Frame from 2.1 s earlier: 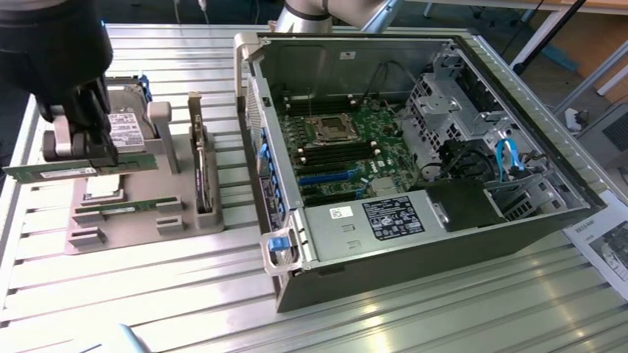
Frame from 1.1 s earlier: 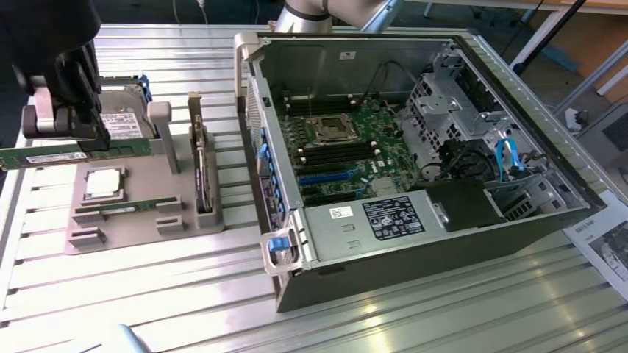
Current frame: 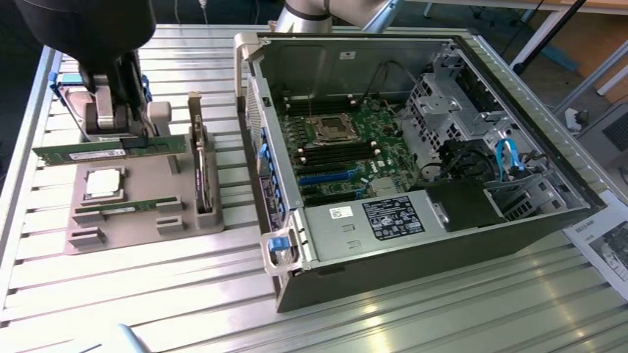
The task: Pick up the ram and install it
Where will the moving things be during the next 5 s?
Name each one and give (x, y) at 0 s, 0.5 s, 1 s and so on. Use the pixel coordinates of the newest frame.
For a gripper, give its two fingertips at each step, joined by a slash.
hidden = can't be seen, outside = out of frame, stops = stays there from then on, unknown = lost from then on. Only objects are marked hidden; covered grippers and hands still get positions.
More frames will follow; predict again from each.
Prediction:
green RAM stick: (110, 150) (134, 149) (162, 147) (191, 145) (209, 144) (227, 143) (245, 142) (263, 141) (283, 140) (303, 139) (323, 138)
gripper: (99, 140)/(98, 141) (118, 142)/(117, 143) (139, 143)/(139, 144) (160, 145)/(160, 146) (180, 147)/(179, 148) (199, 149)/(199, 150) (215, 150)/(215, 151) (230, 151)/(229, 152) (248, 153)/(248, 154) (278, 156)/(278, 157) (293, 157)/(293, 158)

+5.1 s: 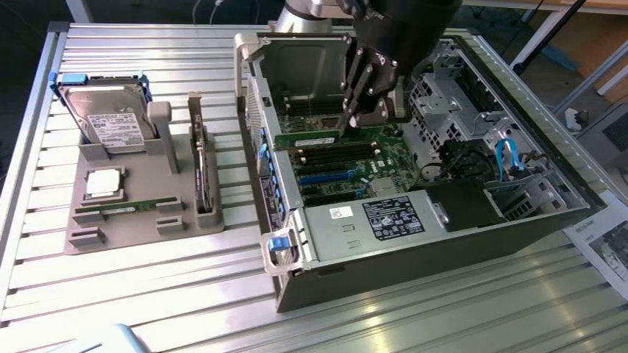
green RAM stick: (327, 137) (351, 136) (372, 135) (385, 134) (392, 133) (392, 133) (392, 132) (390, 127) (387, 123) (385, 119) (385, 118)
gripper: (298, 157)/(298, 158) (322, 159)/(322, 160) (345, 161)/(345, 162) (365, 163)/(365, 164) (376, 164)/(376, 165) (376, 164)/(376, 165) (376, 163)/(376, 164) (374, 157)/(375, 158) (373, 153)/(373, 154) (372, 148)/(372, 149) (372, 148)/(372, 149)

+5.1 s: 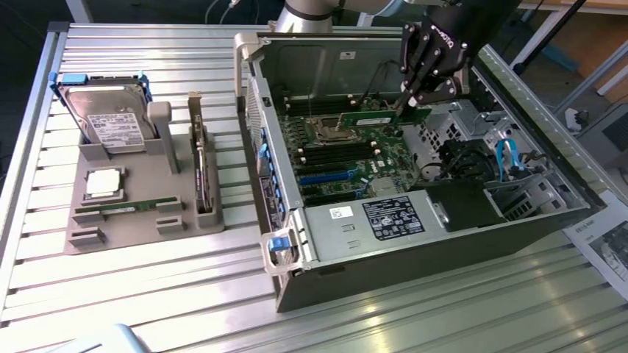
green RAM stick: (385, 118) (383, 116) (380, 111) (377, 106) (374, 101) (370, 95) (369, 93) (369, 93) (368, 95) (366, 98) (365, 100)
gripper: (372, 148)/(372, 149) (372, 147)/(372, 148) (371, 143)/(371, 144) (369, 138)/(369, 139) (368, 133)/(368, 134) (366, 127)/(366, 128) (365, 125)/(366, 126) (365, 125)/(365, 126) (365, 125)/(365, 126) (364, 128)/(365, 129) (363, 134)/(363, 135)

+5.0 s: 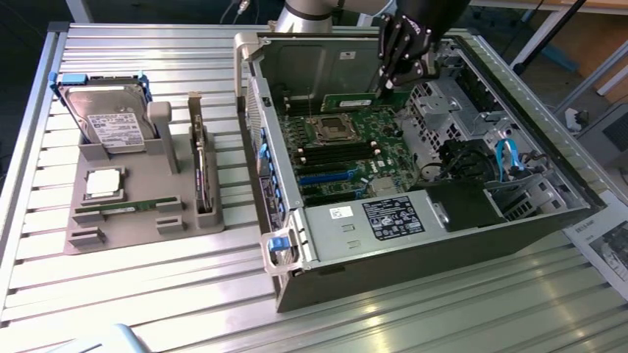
green RAM stick: (365, 100) (363, 106) (360, 113) (358, 118) (356, 122) (354, 127) (352, 132) (351, 134) stops
gripper: (363, 134)/(363, 135) (361, 141)/(362, 142) (360, 148)/(360, 149) (358, 155)/(358, 156) (357, 160)/(357, 161) (356, 165)/(356, 166) (354, 171)/(354, 172) (353, 175)/(353, 176) stops

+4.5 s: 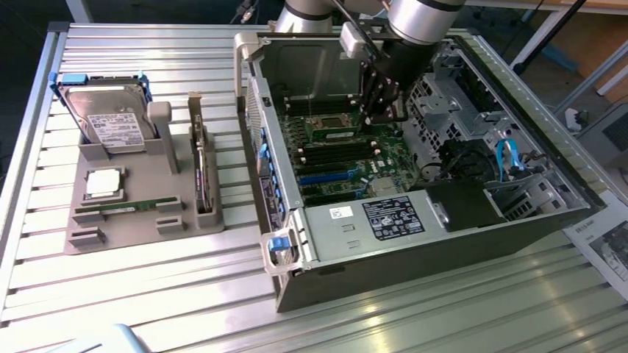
green RAM stick: (350, 132) (348, 137) (347, 140) (346, 144) stops
gripper: (352, 173)/(353, 174) (351, 178)/(352, 179) (350, 183)/(350, 184) (349, 187)/(349, 188) stops

